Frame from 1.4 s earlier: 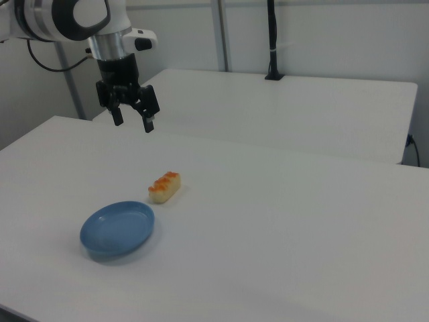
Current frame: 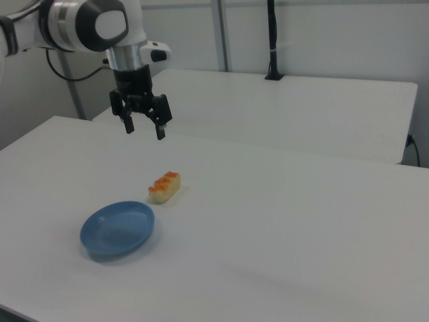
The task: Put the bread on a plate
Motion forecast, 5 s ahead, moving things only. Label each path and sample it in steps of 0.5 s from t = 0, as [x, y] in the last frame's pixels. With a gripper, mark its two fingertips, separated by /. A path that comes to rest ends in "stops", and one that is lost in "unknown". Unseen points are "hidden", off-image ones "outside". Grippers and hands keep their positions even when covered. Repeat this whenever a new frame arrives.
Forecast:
bread roll: [165, 187] [165, 187] [165, 187] [165, 186] [166, 182] [166, 179] [147, 181] [133, 201] [119, 220] stops
gripper: [162, 138]/[133, 133] [165, 151]/[138, 147] [171, 173]/[147, 167] [176, 187]/[153, 181] [177, 191]/[162, 187] [177, 181]/[165, 178] [159, 182]/[145, 180] [141, 209]/[127, 205] [130, 222]/[117, 218] [133, 223]/[112, 216] [134, 186]/[110, 179]

